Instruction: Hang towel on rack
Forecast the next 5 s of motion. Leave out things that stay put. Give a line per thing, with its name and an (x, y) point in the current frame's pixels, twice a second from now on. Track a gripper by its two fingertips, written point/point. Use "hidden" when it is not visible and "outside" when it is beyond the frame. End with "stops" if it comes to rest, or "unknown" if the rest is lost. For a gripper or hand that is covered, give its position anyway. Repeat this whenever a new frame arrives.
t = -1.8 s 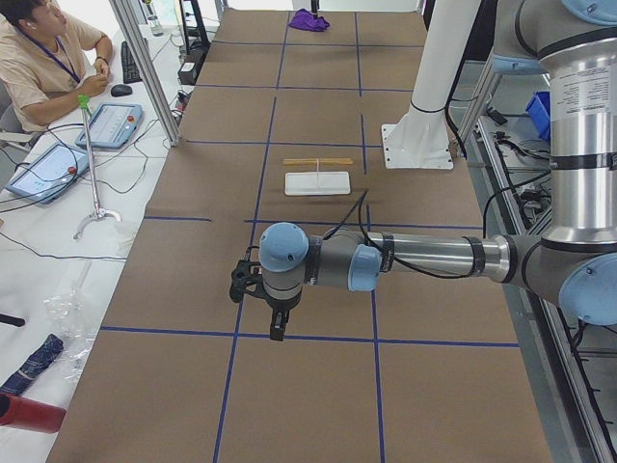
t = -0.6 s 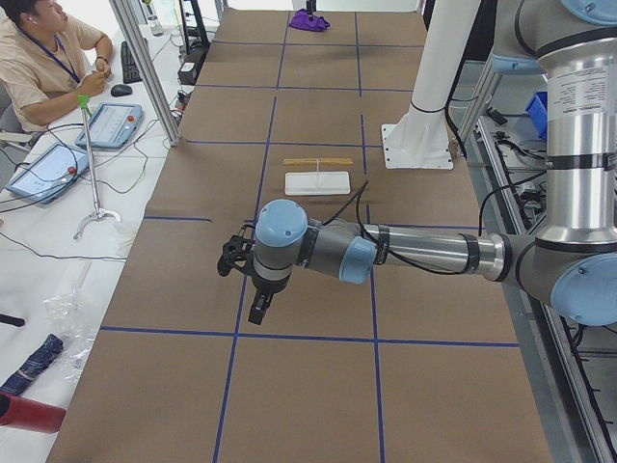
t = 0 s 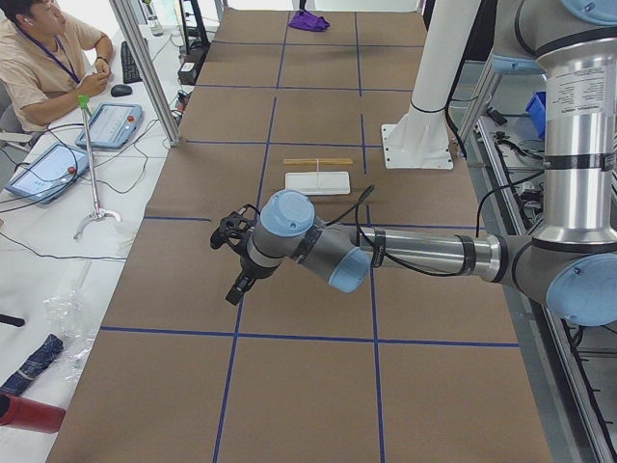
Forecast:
purple towel: (308, 21) (308, 21) (308, 21) (308, 21) (308, 21) (308, 21) (308, 21) (306, 19) (300, 30) (291, 48) (282, 66)
robot's left gripper: (235, 298)/(256, 270) (228, 295)/(252, 270) (228, 296)/(253, 270) (228, 295)/(253, 270) (228, 295)/(252, 269) (228, 295)/(253, 269) (228, 295)/(253, 270) (222, 287)/(248, 263) (214, 265)/(239, 241) (226, 226)/(244, 201) (237, 162)/(244, 135)
robot's right gripper: (301, 14)/(303, 4) (316, 18)/(313, 8) (314, 18)/(311, 9) (317, 21)/(313, 13) (324, 22)/(318, 14) (319, 20)/(316, 16) (315, 17)/(315, 17) (308, 7)/(308, 7) outside (284, 2)/(284, 1) (275, 33)/(275, 33)

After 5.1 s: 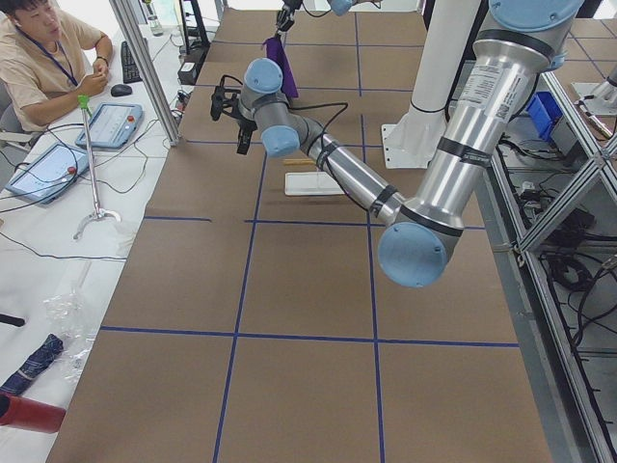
purple towel: (281, 69) (292, 86) (304, 101) (304, 101) (304, 100) (302, 99) (298, 96) stops
robot's left gripper: (240, 150)/(245, 124) (265, 124)/(262, 101) (286, 121)/(279, 102) (297, 116)/(289, 101) (301, 114)/(293, 101) (297, 108)/(296, 107) (298, 108)/(296, 105) (302, 114)/(294, 99) (298, 107)/(288, 94) (288, 105)/(277, 92) (288, 105)/(277, 92)
robot's right gripper: (276, 39)/(276, 39) (287, 55)/(287, 55) (297, 65)/(297, 65) (301, 65)/(301, 65) (300, 63)/(300, 63) (299, 63)/(299, 63) (298, 62)/(298, 62) (291, 57)/(291, 57) (289, 54)/(289, 54) (295, 57)/(295, 56) (297, 56)/(297, 56)

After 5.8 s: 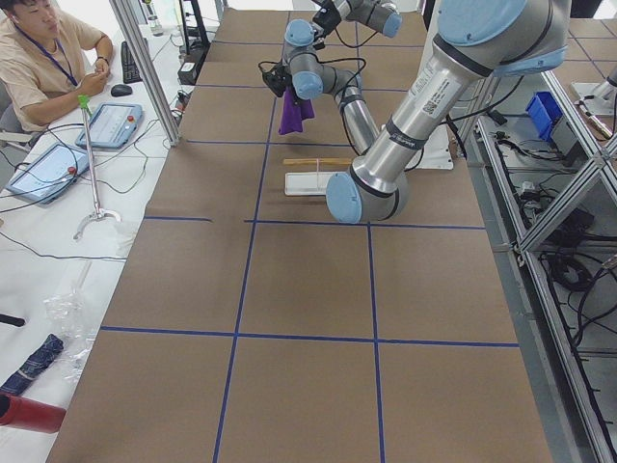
purple towel: (296, 95) (300, 95) (302, 102) (304, 110) (306, 120) (307, 138) (309, 155) (310, 166) stops
robot's left gripper: (294, 105)/(283, 92) (300, 104)/(289, 92) (297, 99)/(296, 98) (295, 99)/(295, 98) (291, 106)/(291, 106) (297, 123)/(297, 123) (305, 151)/(305, 151) (311, 174)/(312, 173) (310, 189)/(313, 178) (302, 228)/(304, 203) (287, 289)/(292, 260)
robot's right gripper: (292, 55)/(292, 55) (291, 54)/(291, 54) (291, 54)/(291, 54) (293, 57)/(293, 57) (303, 75)/(294, 66) (299, 72)/(293, 60) (296, 62)/(293, 51) (298, 52)/(296, 40) (301, 50)/(299, 38) (304, 42)/(305, 30) (312, 25)/(311, 14)

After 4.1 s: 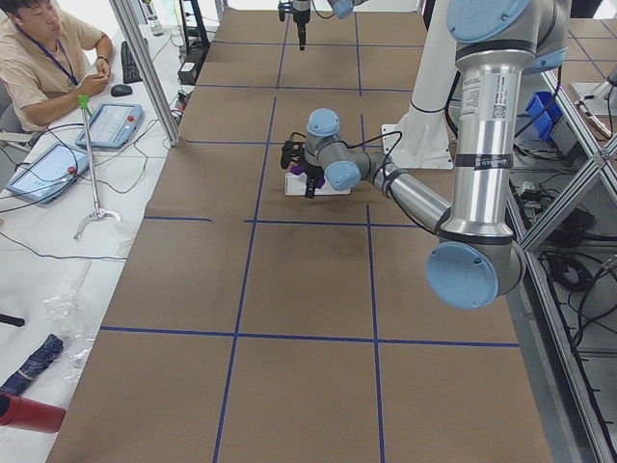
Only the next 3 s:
robot's left gripper: (309, 196)/(312, 181) (299, 239)/(301, 213) (286, 304)/(292, 274) (294, 335)/(298, 301) (288, 327)/(294, 293) stops
robot's right gripper: (301, 49)/(300, 37) (306, 39)/(306, 27) (313, 21)/(313, 11) (317, 13)/(317, 4) stops

